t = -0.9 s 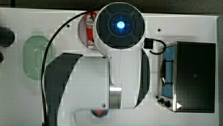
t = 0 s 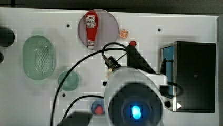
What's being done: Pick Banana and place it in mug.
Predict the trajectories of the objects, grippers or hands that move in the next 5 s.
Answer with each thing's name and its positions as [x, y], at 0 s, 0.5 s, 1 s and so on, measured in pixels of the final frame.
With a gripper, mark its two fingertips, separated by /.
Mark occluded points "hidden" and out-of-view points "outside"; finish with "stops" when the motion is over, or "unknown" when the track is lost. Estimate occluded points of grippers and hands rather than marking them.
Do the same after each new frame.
yellow peeled banana: [113, 72] [113, 72] [113, 72] [113, 72] [113, 72] [114, 71] [115, 70] [120, 70] hidden [72, 80] [57, 80]
gripper: [130, 83]/[115, 64] [128, 85]/[113, 76] [127, 79]/[112, 75] [125, 77]/[111, 75] [126, 78]/[114, 77] [124, 76]/[118, 75] [124, 77]/[117, 76] [133, 76]/[123, 74] [120, 80]/[110, 78] [79, 86]/[70, 83] [55, 85]/[48, 83]

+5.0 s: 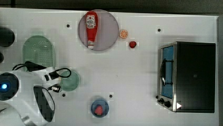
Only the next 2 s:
gripper: [55, 85]/[48, 82] [68, 84]/[62, 81] [74, 88]/[62, 81] [74, 83]/[59, 74] [91, 78]/[74, 61]

